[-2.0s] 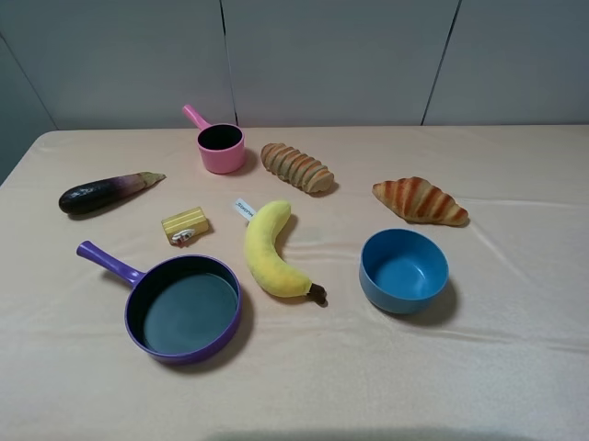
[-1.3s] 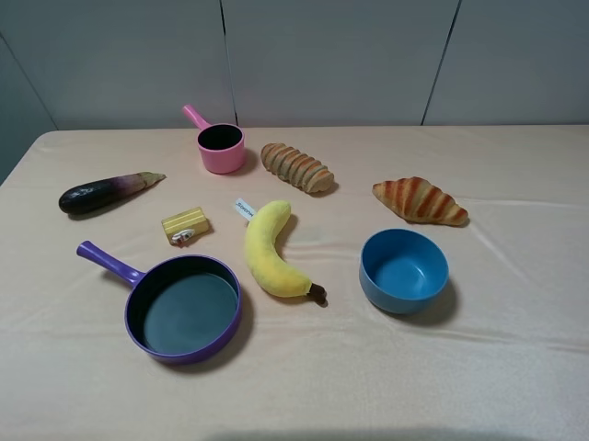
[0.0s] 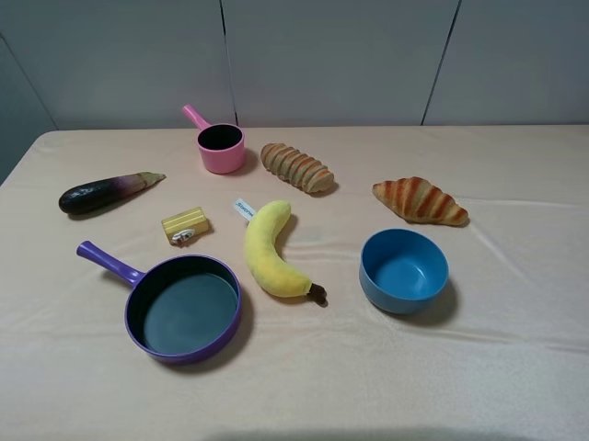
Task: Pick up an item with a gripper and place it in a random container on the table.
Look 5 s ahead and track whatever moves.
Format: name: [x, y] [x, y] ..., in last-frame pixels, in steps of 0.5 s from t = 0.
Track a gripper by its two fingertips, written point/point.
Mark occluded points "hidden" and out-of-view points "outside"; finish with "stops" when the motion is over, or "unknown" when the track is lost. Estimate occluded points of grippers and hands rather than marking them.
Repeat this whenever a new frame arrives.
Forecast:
black robot gripper: outside outside outside [524, 212]/[580, 228] [455, 186]/[517, 193] [393, 158]/[438, 152] [355, 140]/[387, 128] [329, 138]/[354, 125] [307, 139]/[327, 128] [295, 151]/[314, 144] [294, 173]/[309, 164]

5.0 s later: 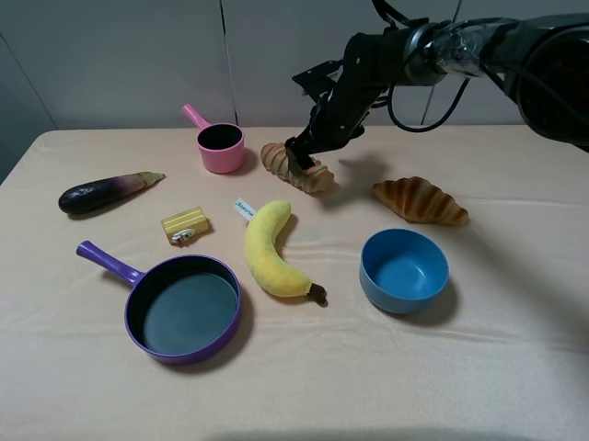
striped spiral bread roll: [297, 168] [296, 168] [297, 168] [297, 168] [298, 168] [299, 166] [301, 154] [304, 137] [306, 125] [288, 136] [259, 177]
black robot gripper: [294, 173]/[309, 164] [291, 177]/[308, 169] [292, 185]/[308, 175] [292, 190]/[309, 180] [294, 191]/[310, 180] [302, 186]/[315, 176] [304, 173]/[318, 164] [303, 155]/[319, 148] [302, 141]/[319, 139] [283, 148]/[302, 149] [254, 191]/[277, 191]

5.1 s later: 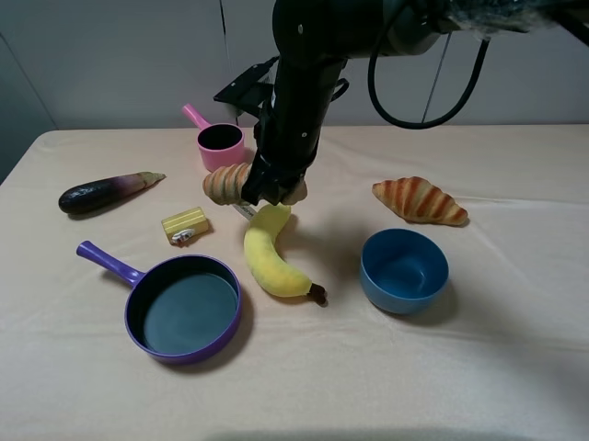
striped spiral bread roll: [254, 185] [218, 222] [183, 259] [170, 285] [178, 292] [183, 291] [189, 294] [194, 297] stops
black robot gripper: [249, 199]/[272, 198] [213, 250]/[239, 237] [177, 300]/[206, 275] [161, 330]/[193, 301] [168, 335]/[198, 306] [173, 334]/[203, 305] [180, 337]/[208, 308] [184, 338]/[212, 310] [184, 339]/[212, 311] [183, 339]/[213, 317] [181, 339]/[215, 322]

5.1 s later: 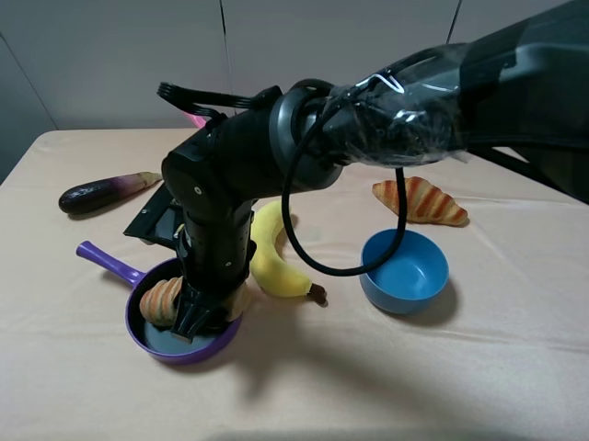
black robot gripper: [181, 339]/[215, 323] [181, 339]/[214, 329] [179, 333]/[211, 327] [184, 320]/[217, 318] [218, 321]/[252, 322] [295, 347]/[330, 345] [396, 390]/[431, 384] [479, 395]/[515, 394] [529, 375]/[567, 381] [564, 341]/[584, 351] outside

